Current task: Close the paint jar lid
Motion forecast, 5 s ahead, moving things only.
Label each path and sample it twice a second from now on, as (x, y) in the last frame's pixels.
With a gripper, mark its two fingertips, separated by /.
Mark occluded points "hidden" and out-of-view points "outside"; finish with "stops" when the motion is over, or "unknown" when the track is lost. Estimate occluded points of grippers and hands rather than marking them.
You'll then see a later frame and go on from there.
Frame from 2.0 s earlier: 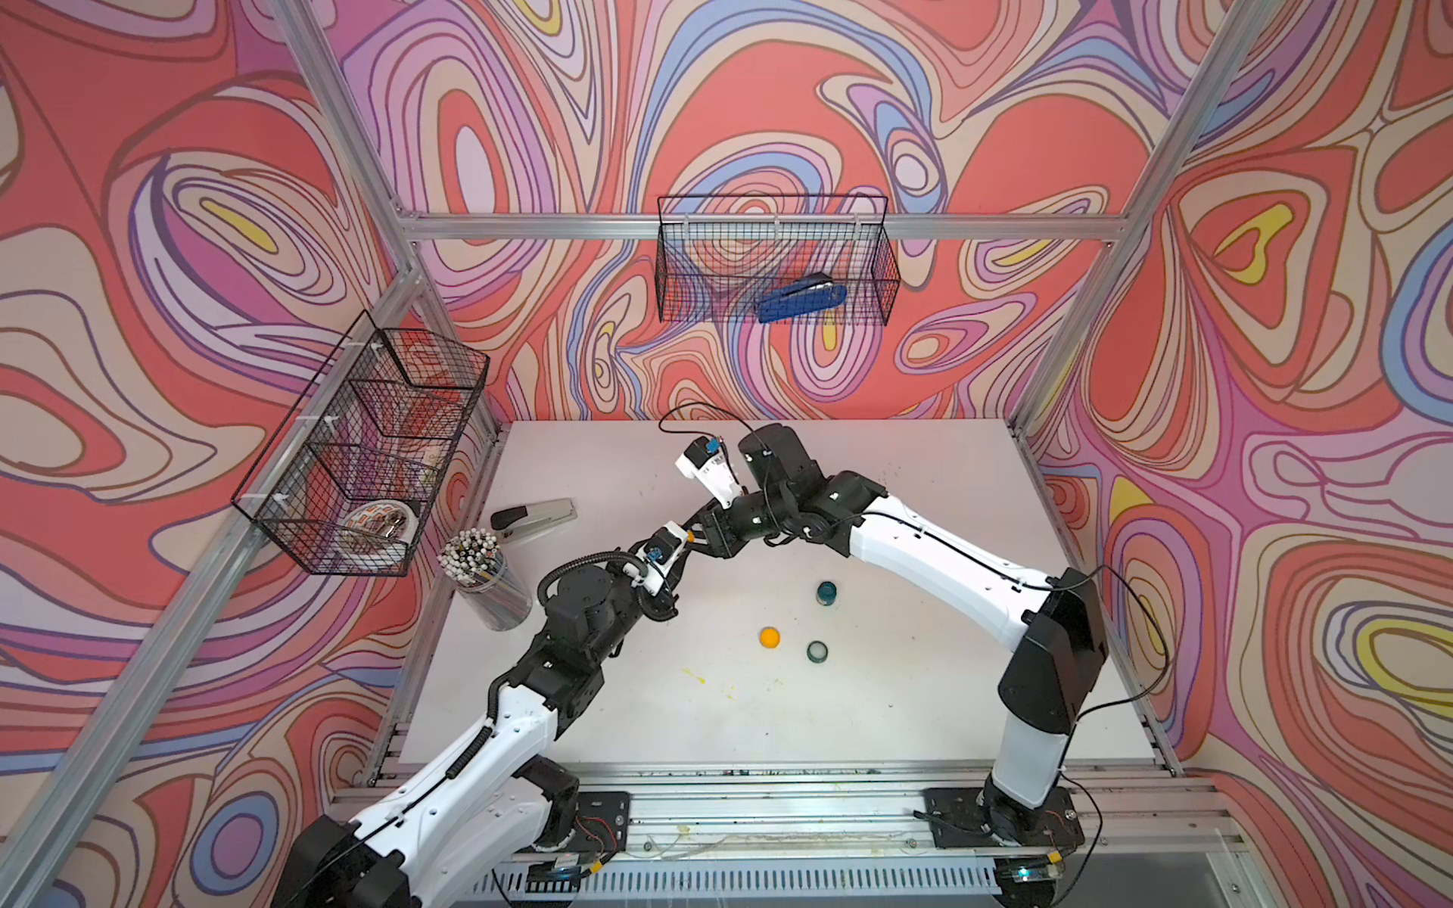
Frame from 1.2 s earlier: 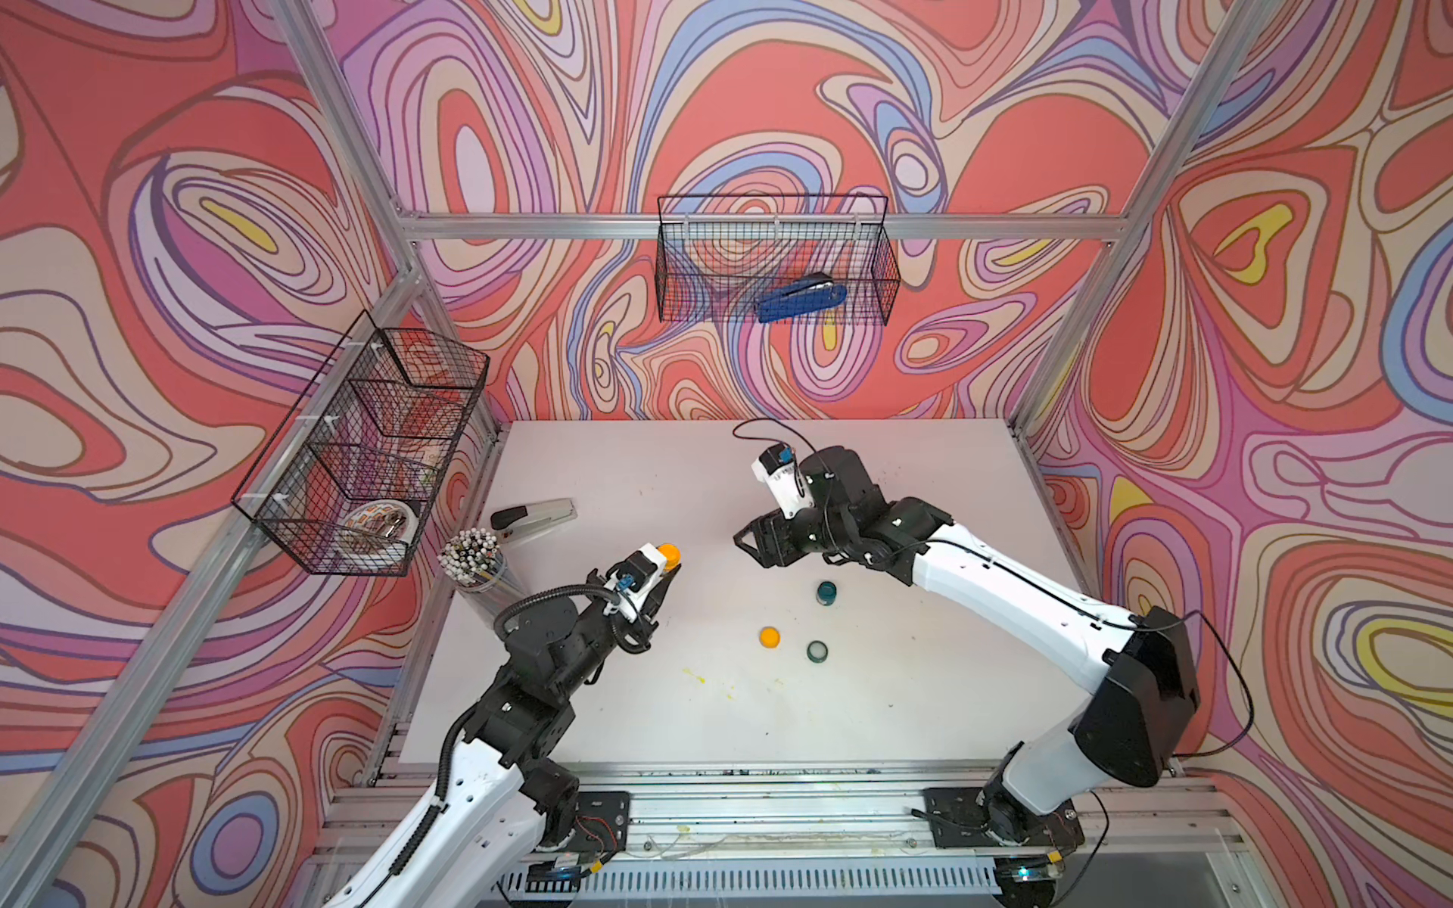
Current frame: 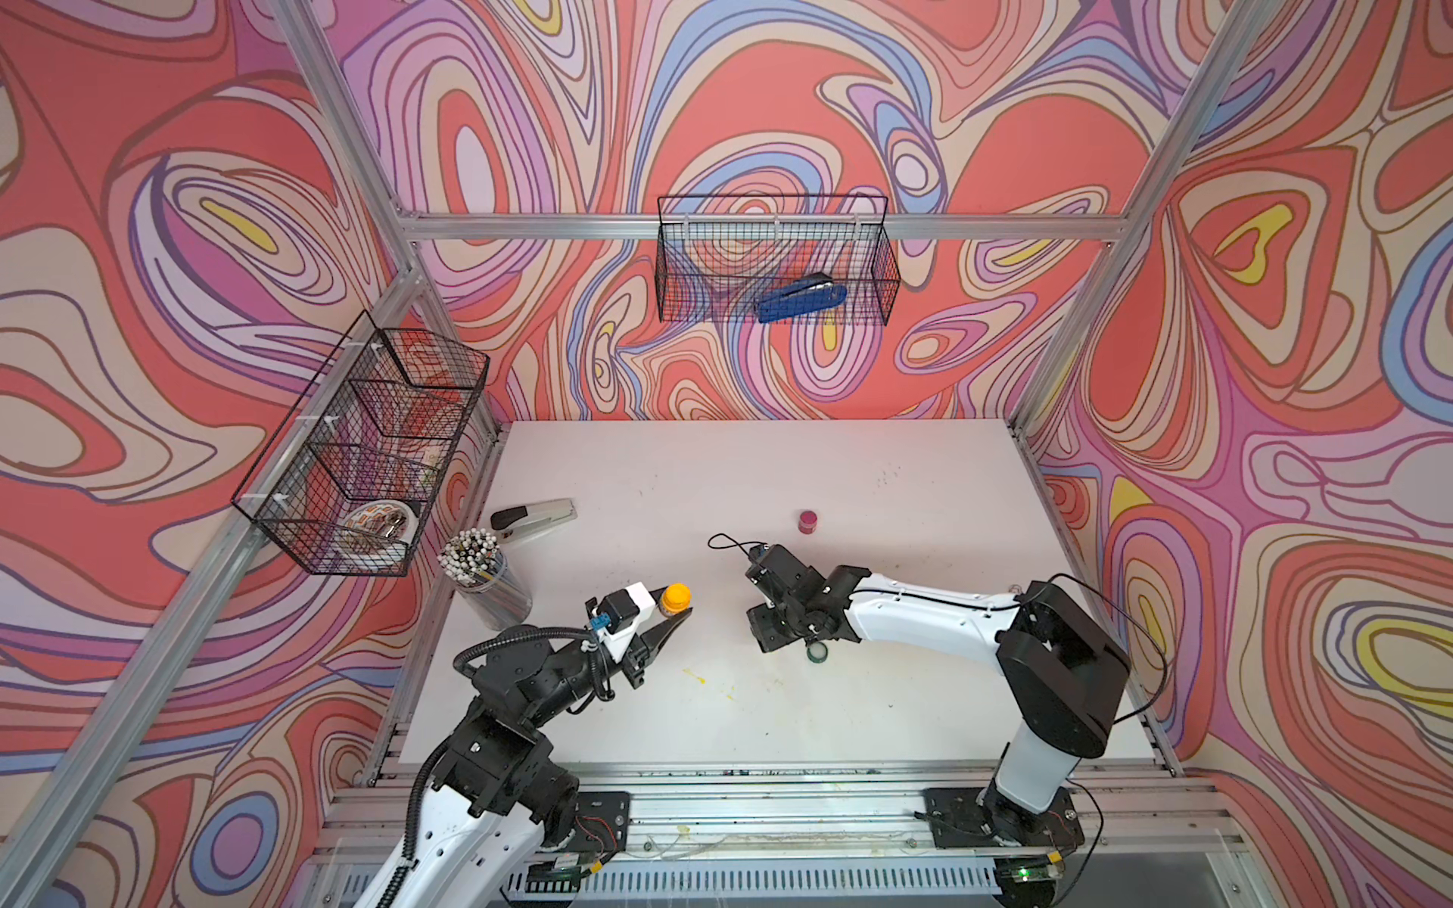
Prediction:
orange paint jar: (674, 599) (674, 599) (674, 599) (676, 599) (683, 596) (692, 590) (699, 578) stops
orange jar lid: hidden hidden hidden hidden hidden (732, 534) (716, 542) (711, 550) (708, 557) stops
robot's left gripper: (676, 588)/(690, 608) (676, 588)/(690, 608) (676, 588)/(690, 608) (676, 588)/(690, 608) (681, 589)/(695, 608) (692, 584)/(704, 602) (694, 571)/(706, 588) stops
robot's right gripper: (754, 630)/(783, 618) (760, 641)/(783, 630) (759, 641)/(778, 632) (760, 640)/(777, 632) (741, 596)/(758, 588) (719, 531)/(733, 520) (710, 546)/(721, 533) (704, 558)/(713, 545) stops

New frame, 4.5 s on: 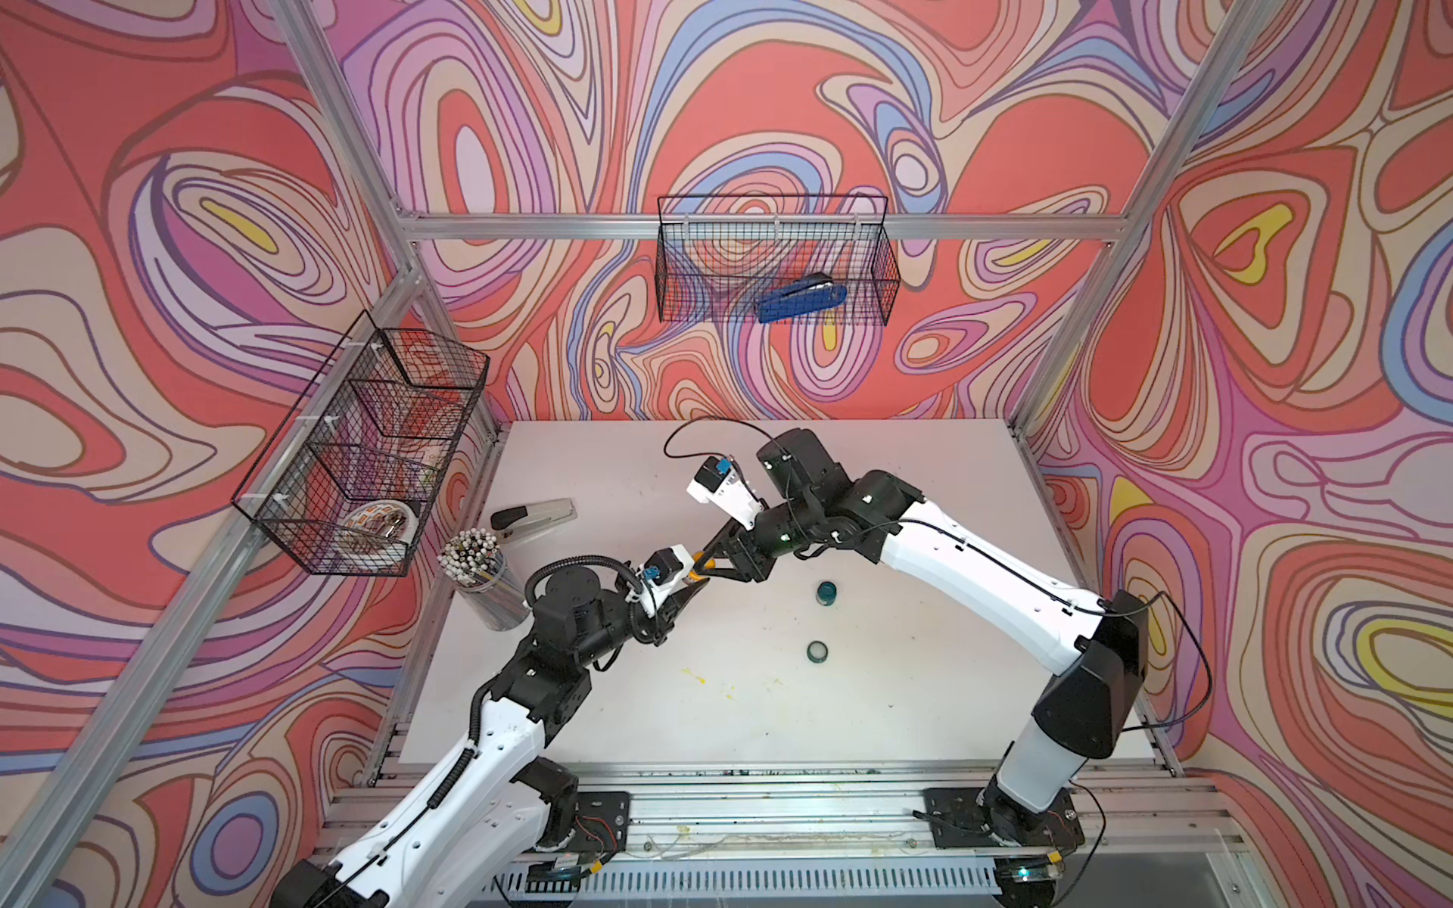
orange paint jar: (697, 572) (697, 572) (696, 572) (694, 571) (691, 571) (693, 576) (695, 579) (687, 569) (681, 562) (676, 549) (668, 533)
orange jar lid: (704, 565) (704, 565) (703, 565) (701, 564) (698, 564) (700, 571) (702, 574) (694, 562) (687, 556) (681, 544) (673, 526)
robot's left gripper: (694, 562)/(707, 579) (695, 562)/(707, 579) (692, 564)/(705, 581) (690, 562)/(703, 579) (687, 560)/(700, 576) (692, 569)/(704, 587) (694, 572)/(705, 590) (686, 559)/(699, 575) (682, 552)/(696, 568) (676, 539)/(691, 554) (661, 518)/(678, 530)
robot's right gripper: (698, 568)/(707, 554) (699, 566)/(708, 553) (694, 570)/(703, 557) (693, 569)/(701, 556) (691, 569)/(699, 556) (694, 577)/(701, 564) (695, 581)/(702, 568) (686, 567)/(694, 555) (683, 560)/(690, 548) (677, 548)/(685, 536) (659, 526)/(672, 516)

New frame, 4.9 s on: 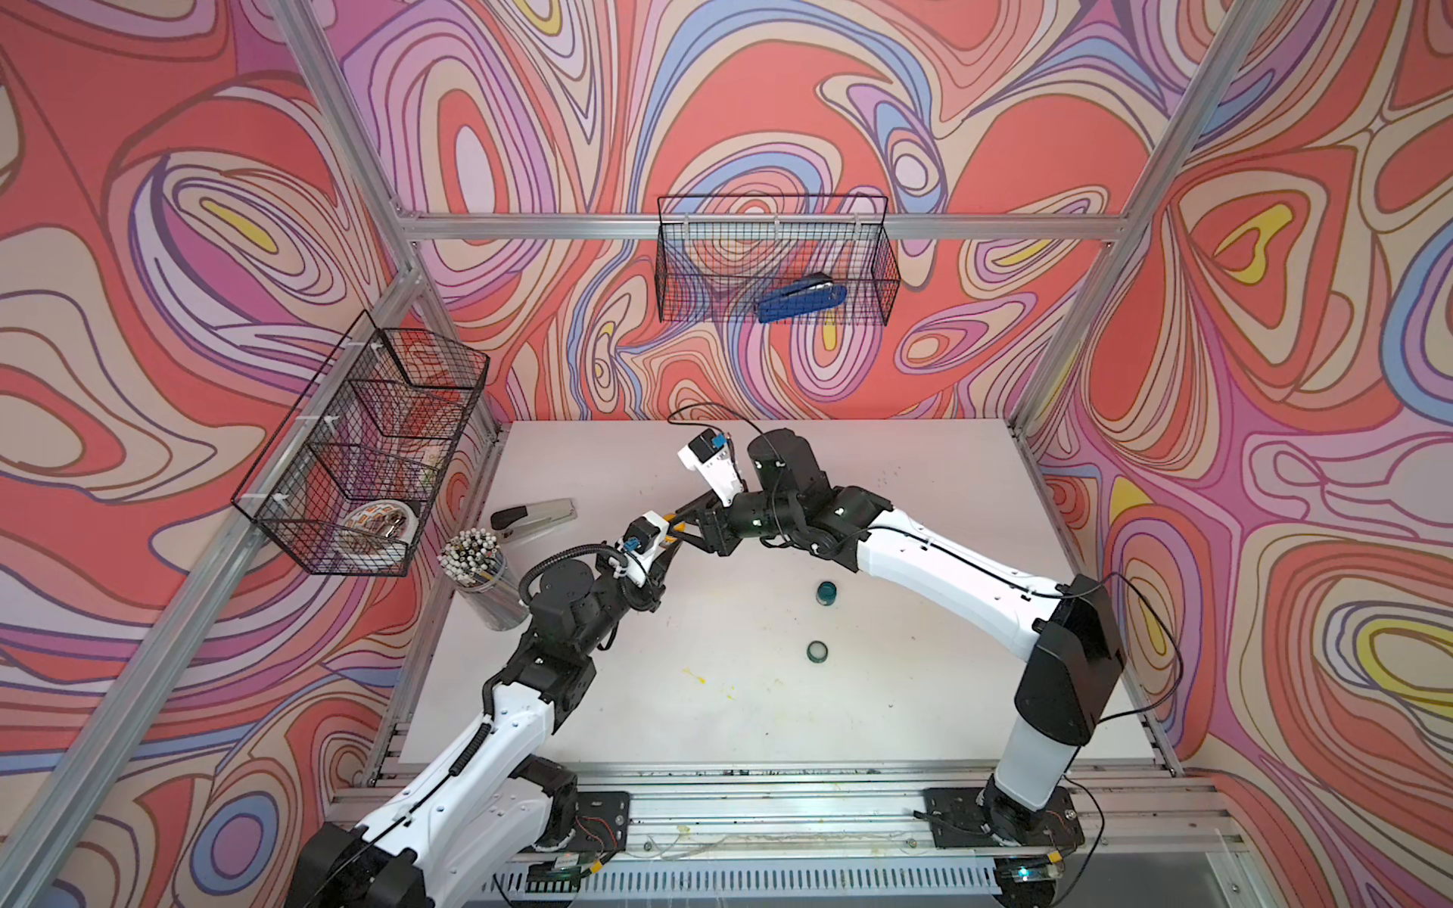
orange paint jar: (670, 536) (663, 524) (661, 547) (665, 543) (672, 547) (677, 554) (683, 561) stops
orange jar lid: (674, 529) (668, 518) (665, 540) (670, 536) (677, 543) (682, 550) (687, 558) stops
robot's left gripper: (665, 524)/(681, 536) (658, 516)/(675, 528) (660, 537)/(677, 550) (669, 538)/(684, 552) (674, 545)/(688, 560) (675, 545)/(689, 561) (692, 561)/(703, 579) stops
robot's right gripper: (665, 532)/(676, 522) (656, 522)/(669, 513) (657, 544)/(668, 533) (657, 559)/(671, 541) (663, 568)/(681, 543) (699, 571)/(713, 544) (709, 555)/(716, 527) (699, 565)/(703, 538) (693, 571)/(696, 543) stops

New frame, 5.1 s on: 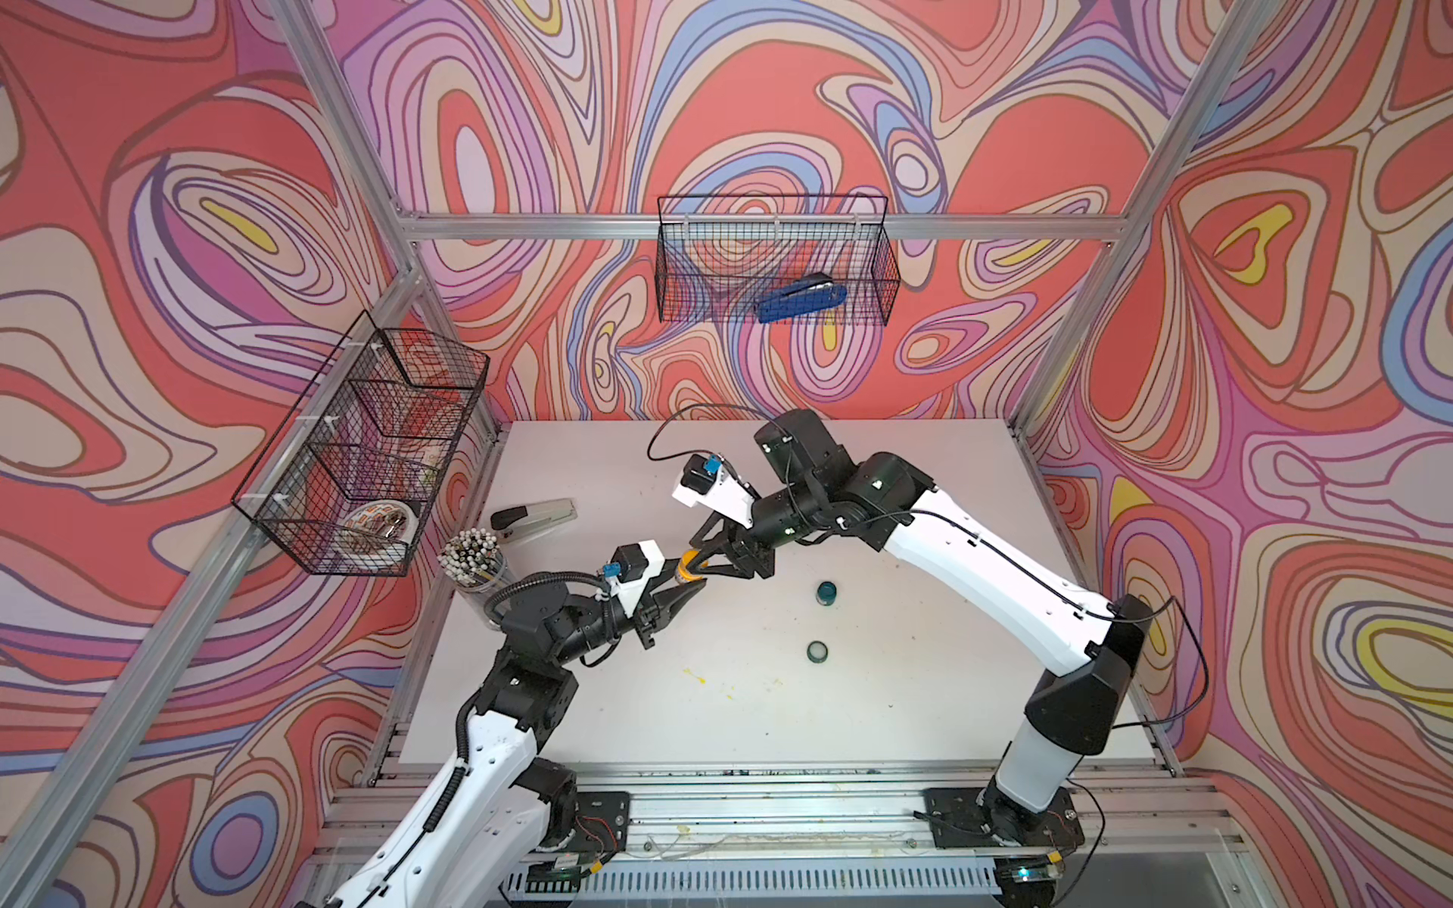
orange paint jar: (688, 567) (683, 561) (675, 546) (666, 531) (656, 518) (646, 511) (646, 527) (650, 544) (662, 553) stops
orange jar lid: (692, 563) (688, 556) (679, 540) (670, 525) (661, 511) (650, 502) (650, 519) (654, 538) (666, 549) stops
robot's left gripper: (693, 562)/(704, 580) (690, 558)/(702, 575) (683, 547)/(696, 563) (670, 528)/(685, 541) (655, 509)/(672, 520) (643, 498)/(661, 508) (647, 514)/(664, 526) (655, 541)/(671, 554) (662, 551)/(677, 566) stops
robot's right gripper: (690, 569)/(694, 547) (687, 564)/(691, 546) (680, 554)/(685, 537) (668, 534)/(677, 520) (653, 511)/(667, 503) (640, 501)/(656, 496) (630, 529)/(655, 518) (637, 557)/(674, 534) (670, 555)/(705, 526) (676, 560)/(702, 531) (671, 562)/(694, 537)

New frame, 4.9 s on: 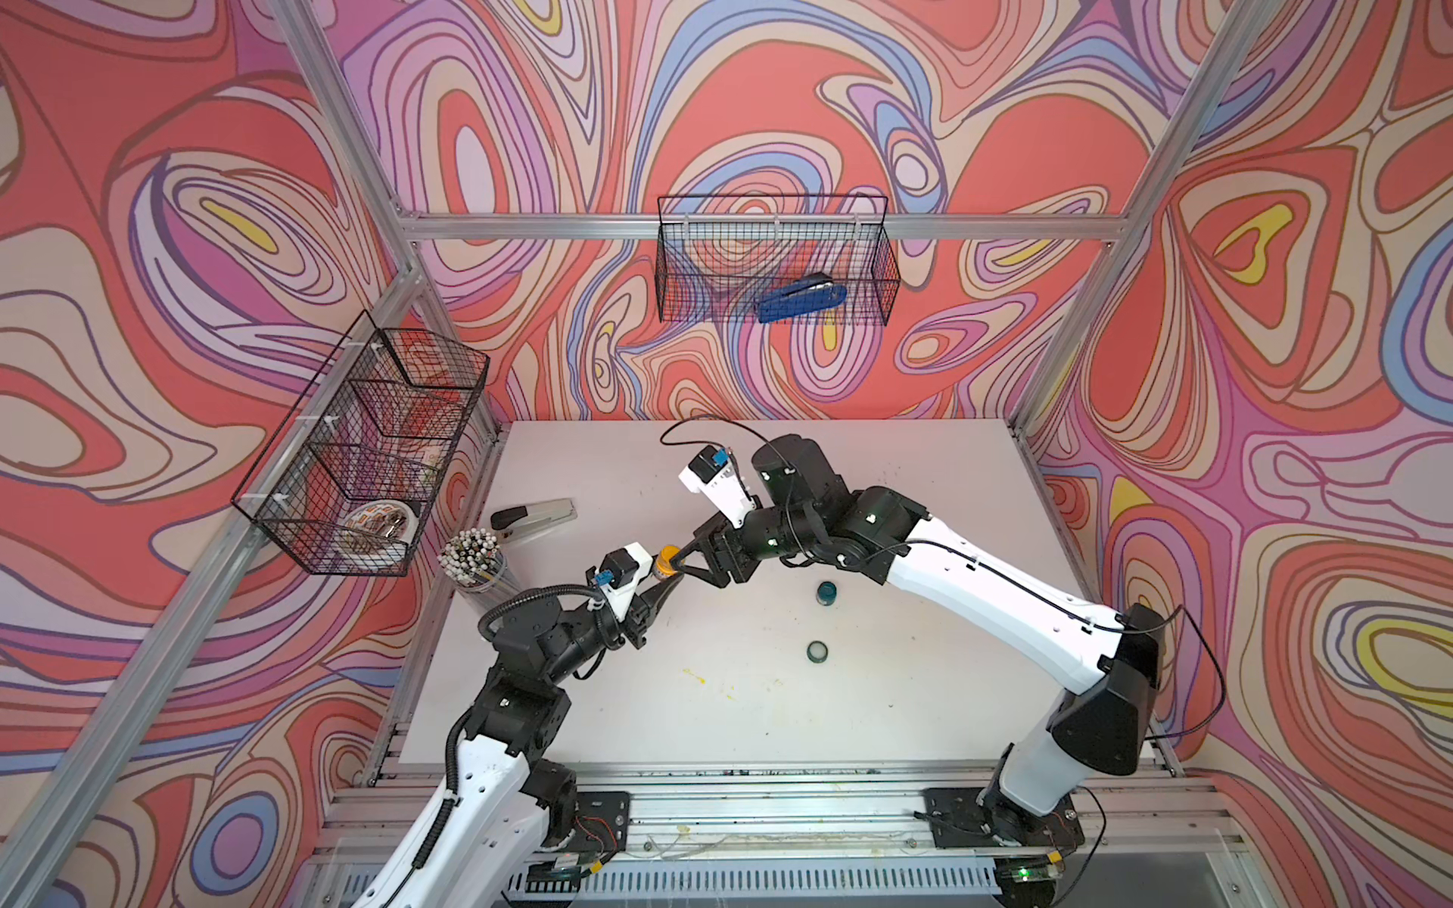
orange paint jar: (665, 561) (665, 561) (665, 561) (664, 562) (663, 561) (664, 548) (660, 534) (656, 525) (653, 523) (657, 537) (686, 577)
orange jar lid: (670, 556) (670, 556) (670, 556) (669, 557) (668, 556) (669, 544) (664, 529) (660, 520) (657, 519) (660, 533) (690, 574)
robot's left gripper: (668, 557)/(682, 572) (668, 556)/(682, 572) (668, 556)/(682, 572) (668, 557)/(682, 572) (666, 558)/(680, 574) (665, 545)/(680, 560) (647, 528)/(663, 540) (637, 518)/(653, 530) (642, 517)/(659, 529) (653, 533)/(670, 547) (690, 570)/(701, 588)
robot's right gripper: (673, 563)/(696, 538) (665, 564)/(685, 542) (667, 565)/(681, 548) (667, 565)/(679, 551) (666, 568)/(676, 554) (664, 555)/(676, 542) (646, 537)/(661, 529) (638, 527)/(656, 523) (638, 539)/(678, 530) (699, 566)/(735, 546) (698, 562)/(711, 532)

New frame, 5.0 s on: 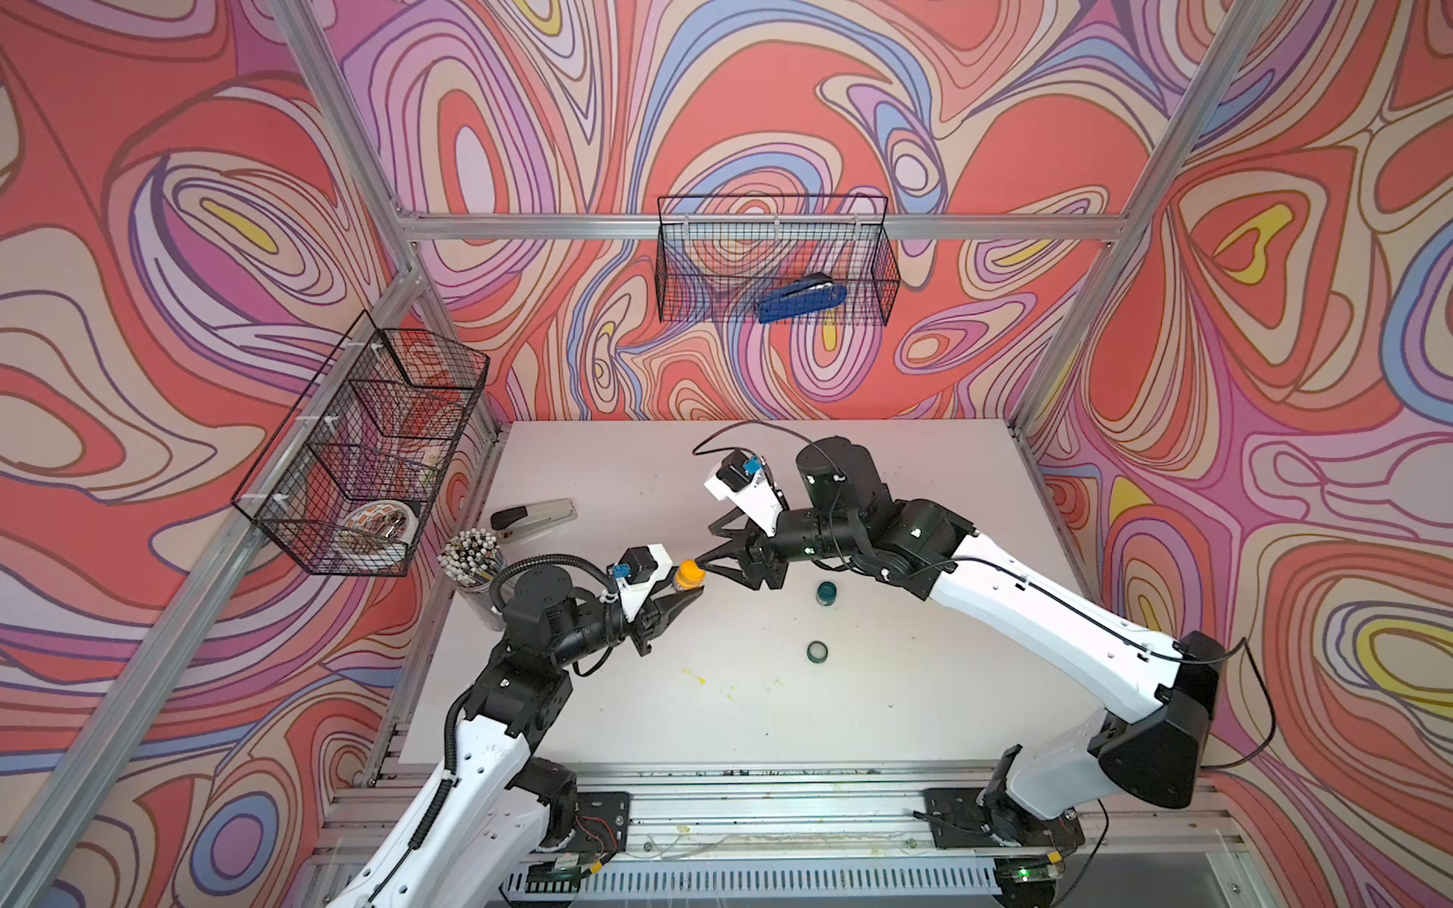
orange paint jar: (686, 577) (686, 577) (686, 576) (686, 574) (682, 563) (677, 543) (672, 522) (675, 530) (682, 551) (689, 565) (690, 567)
orange jar lid: (690, 574) (690, 572) (690, 571) (690, 570) (686, 558) (681, 539) (674, 517) (678, 526) (687, 548) (693, 561) (695, 563)
robot's left gripper: (690, 570)/(701, 588) (692, 573)/(703, 591) (692, 573)/(703, 591) (691, 572)/(702, 590) (687, 564)/(699, 582) (673, 533)/(687, 549) (660, 510)/(676, 523) (663, 519)/(679, 534) (688, 559)/(700, 577) stops
robot's right gripper: (698, 562)/(711, 532) (691, 586)/(698, 559) (689, 585)/(697, 559) (688, 585)/(695, 563) (685, 576)/(691, 559) (668, 544)/(681, 533) (654, 521)/(675, 516) (673, 545)/(716, 528) (697, 555)/(723, 524) (685, 578)/(700, 547) (686, 579)/(698, 555)

